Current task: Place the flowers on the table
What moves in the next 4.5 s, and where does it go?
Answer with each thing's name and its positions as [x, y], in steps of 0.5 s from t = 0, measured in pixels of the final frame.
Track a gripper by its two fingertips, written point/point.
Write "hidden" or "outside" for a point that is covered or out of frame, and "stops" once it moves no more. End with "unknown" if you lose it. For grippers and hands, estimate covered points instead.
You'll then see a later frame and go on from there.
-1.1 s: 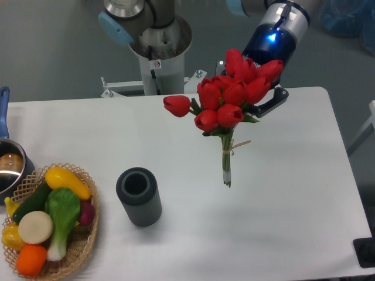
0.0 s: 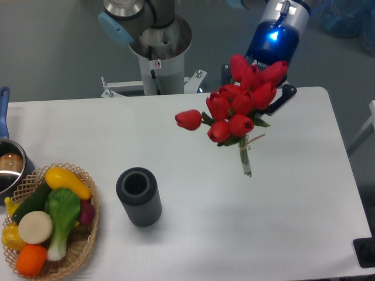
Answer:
red tulip bouquet: [240, 107] [241, 130] [234, 151] [226, 166] [219, 180] [218, 193] [225, 203] [233, 213] [240, 222] [243, 229]
gripper: [246, 131]/[232, 125] [259, 139]/[245, 136] [250, 157]/[238, 154] [236, 166]/[226, 162] [222, 182]/[213, 177] [228, 193]/[218, 188] [233, 201]/[225, 196] [241, 209]/[229, 202] [264, 215]/[233, 199] [284, 208]/[250, 195]

